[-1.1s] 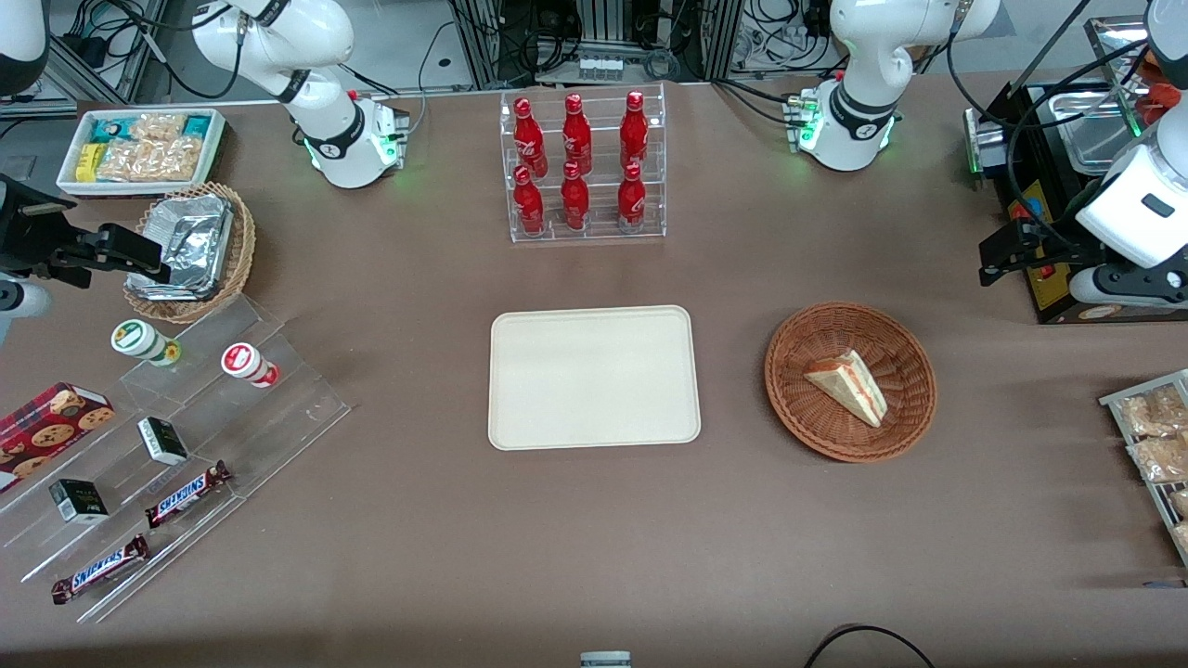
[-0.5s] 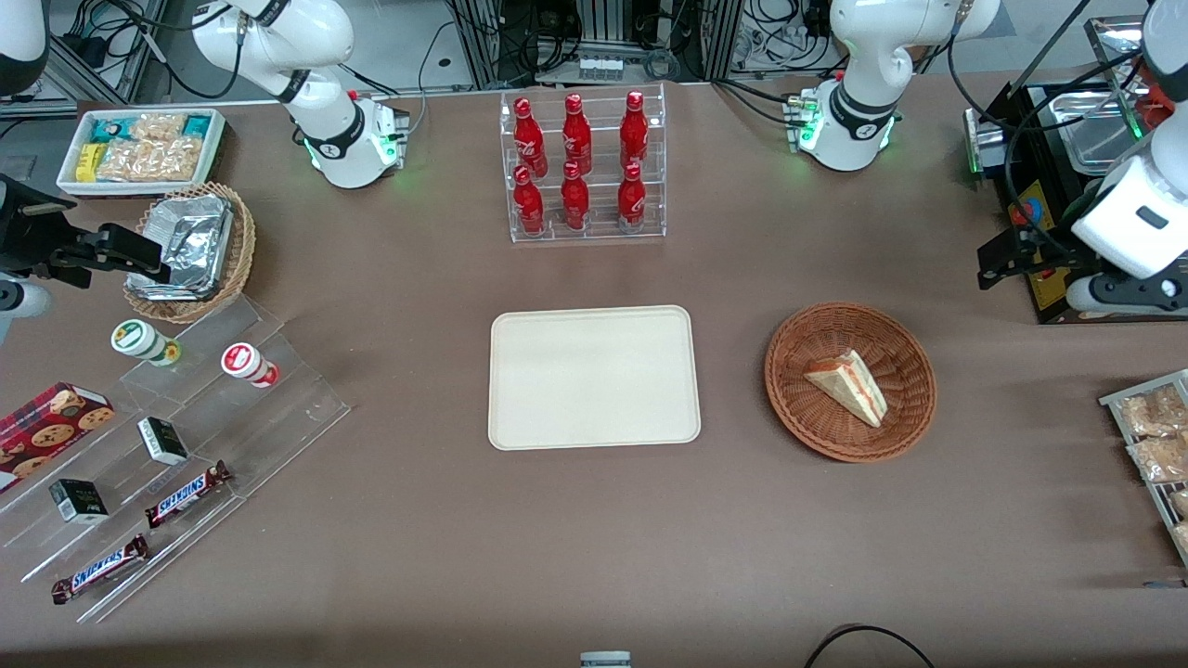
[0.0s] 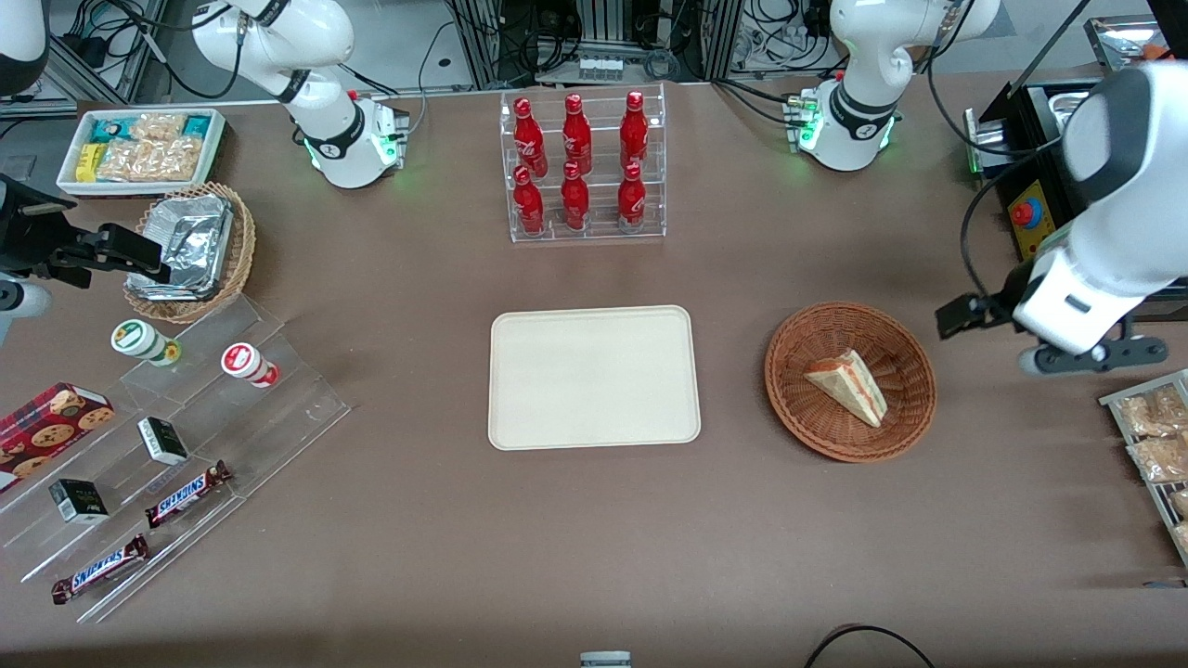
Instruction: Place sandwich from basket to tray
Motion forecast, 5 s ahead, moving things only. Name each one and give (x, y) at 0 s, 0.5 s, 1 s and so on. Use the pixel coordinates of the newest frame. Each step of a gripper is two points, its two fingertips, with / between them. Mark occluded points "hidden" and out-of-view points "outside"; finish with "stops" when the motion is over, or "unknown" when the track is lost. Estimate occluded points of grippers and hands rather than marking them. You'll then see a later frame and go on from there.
triangular sandwich: (848, 386) (848, 386) (848, 386) (848, 386) (848, 386) (838, 387) (790, 393) (742, 399) (680, 393) (609, 380) (596, 379)
gripper: (943, 333)/(1011, 326) (901, 364)/(952, 337) (856, 382)/(891, 345) (843, 382)/(874, 346) (833, 388)/(863, 353) (837, 382)/(849, 367) (843, 377)/(851, 371) (749, 370)/(758, 364) (644, 355)/(654, 352) (602, 354)/(611, 353) (591, 356)/(601, 355)

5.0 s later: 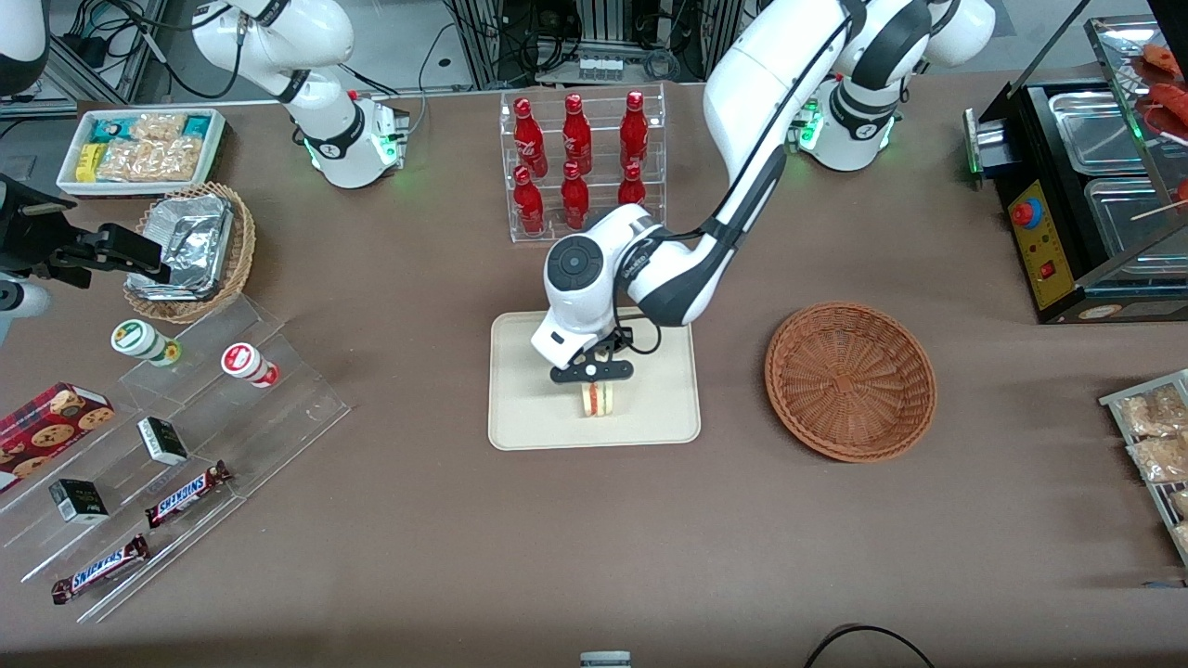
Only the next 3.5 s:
gripper: (591, 356)/(600, 355) (586, 351)/(598, 350) (567, 350)/(615, 346) (640, 344)/(703, 334) (779, 295)/(850, 288) (909, 275)/(985, 273) (989, 268)/(1067, 267) (992, 288)/(1071, 288)

